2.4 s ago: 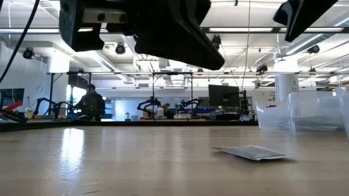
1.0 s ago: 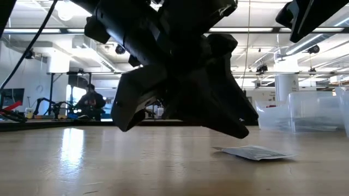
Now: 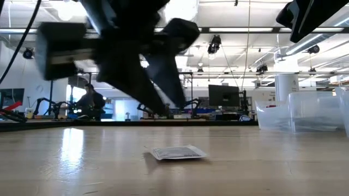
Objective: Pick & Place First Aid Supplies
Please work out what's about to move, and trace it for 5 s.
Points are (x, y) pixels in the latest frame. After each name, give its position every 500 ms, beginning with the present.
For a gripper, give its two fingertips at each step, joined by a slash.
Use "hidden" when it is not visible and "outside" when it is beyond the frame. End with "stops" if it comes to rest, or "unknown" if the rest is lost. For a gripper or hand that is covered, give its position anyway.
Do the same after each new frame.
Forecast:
white first aid packet: (178, 152) (178, 152) (178, 152) (187, 142) (198, 107) (225, 41) (254, 3) (256, 0) (261, 10) (271, 36) (278, 51)
robot's left gripper: (181, 105)/(165, 113) (167, 136)/(142, 150) (172, 151)/(152, 163) (162, 159)/(162, 159) (182, 110)/(182, 110) (212, 31)/(212, 31) outside outside outside outside outside
robot's right gripper: (301, 36)/(294, 41) (301, 36)/(294, 41) (301, 35)/(294, 41) (303, 34)/(297, 39) (344, 6)/(332, 15) outside outside outside outside (263, 26)/(263, 26) (274, 54)/(274, 54)

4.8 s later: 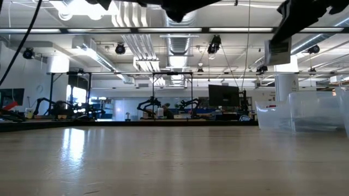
robot's left gripper: outside outside (101, 4)/(100, 2) (81, 12)/(81, 12) (71, 17)/(71, 17) (74, 20)/(74, 20) (74, 19)/(74, 19) (74, 24)/(74, 24) stops
robot's right gripper: (272, 43)/(272, 43) (282, 77)/(282, 77) (280, 79)/(283, 79) (268, 57)/(270, 59) (258, 14)/(259, 16) (269, 25)/(269, 28) (280, 33)/(278, 35) (275, 46)/(273, 47) (274, 48)/(272, 51) stops

